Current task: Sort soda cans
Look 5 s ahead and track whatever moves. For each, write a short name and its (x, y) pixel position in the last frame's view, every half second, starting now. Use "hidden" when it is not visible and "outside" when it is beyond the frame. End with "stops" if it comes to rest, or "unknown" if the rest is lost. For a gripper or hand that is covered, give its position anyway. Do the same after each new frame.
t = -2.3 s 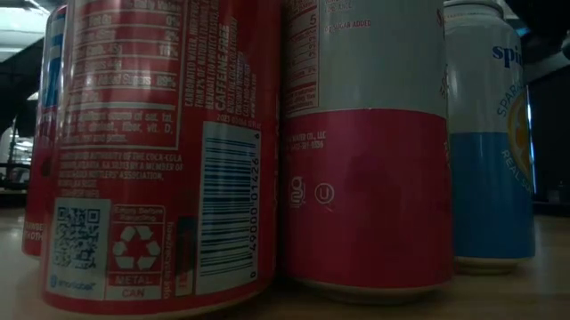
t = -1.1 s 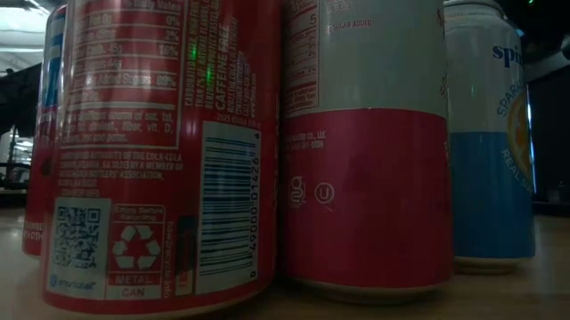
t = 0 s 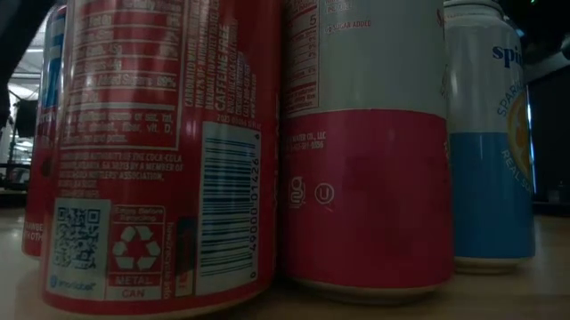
blue and white Spindrift can: (478, 139) (478, 139) (478, 139) (478, 139) (478, 139) (478, 139) (478, 139) (478, 139) (479, 139) (490, 138) (490, 138)

